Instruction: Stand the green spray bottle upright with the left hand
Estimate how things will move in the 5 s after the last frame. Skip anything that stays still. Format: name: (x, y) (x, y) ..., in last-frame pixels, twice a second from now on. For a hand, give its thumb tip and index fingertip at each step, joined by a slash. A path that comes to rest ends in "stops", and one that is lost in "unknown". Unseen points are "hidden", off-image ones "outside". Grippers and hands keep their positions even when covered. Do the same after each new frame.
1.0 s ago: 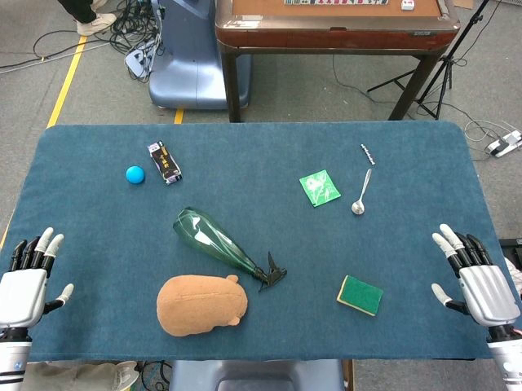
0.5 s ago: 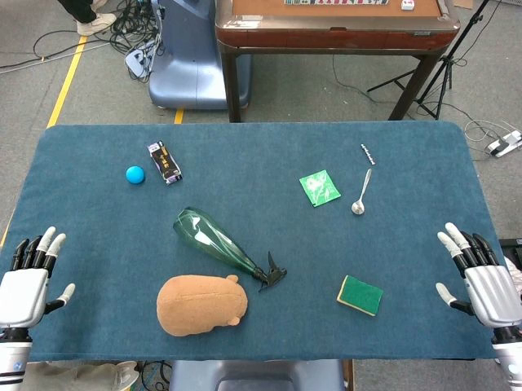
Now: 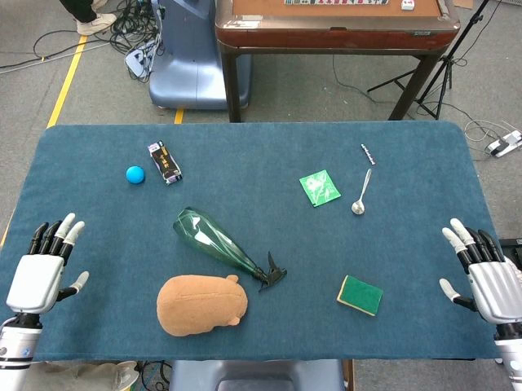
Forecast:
green spray bottle: (222, 244) (222, 244) (222, 244) (222, 244) (222, 244) (221, 243) (216, 237) (211, 224) (204, 206) (194, 197) (179, 193)
left robot hand: (86, 274)/(82, 223) (139, 258)/(152, 209) (174, 252)/(195, 209) (193, 256)/(221, 219) (207, 261)/(236, 232) (219, 261)/(242, 241) (221, 253)/(239, 235) (213, 243)/(228, 216) (206, 222)/(210, 192) (197, 211)/(195, 181) (181, 208)/(173, 178)

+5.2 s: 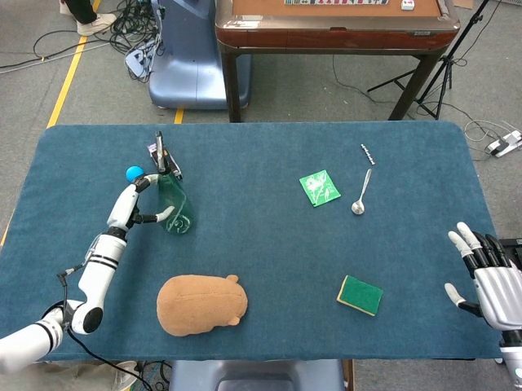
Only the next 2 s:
green spray bottle: (172, 193) (160, 196) (164, 200) stops
left robot hand: (173, 208)/(163, 178) (162, 218)/(140, 178) (155, 221)/(139, 173) (127, 226)/(114, 177) (83, 248)/(70, 199)
right robot hand: (446, 285)/(449, 233) (446, 285)/(449, 233) (447, 286)/(450, 234) (447, 286)/(450, 234) (438, 283)/(436, 237)

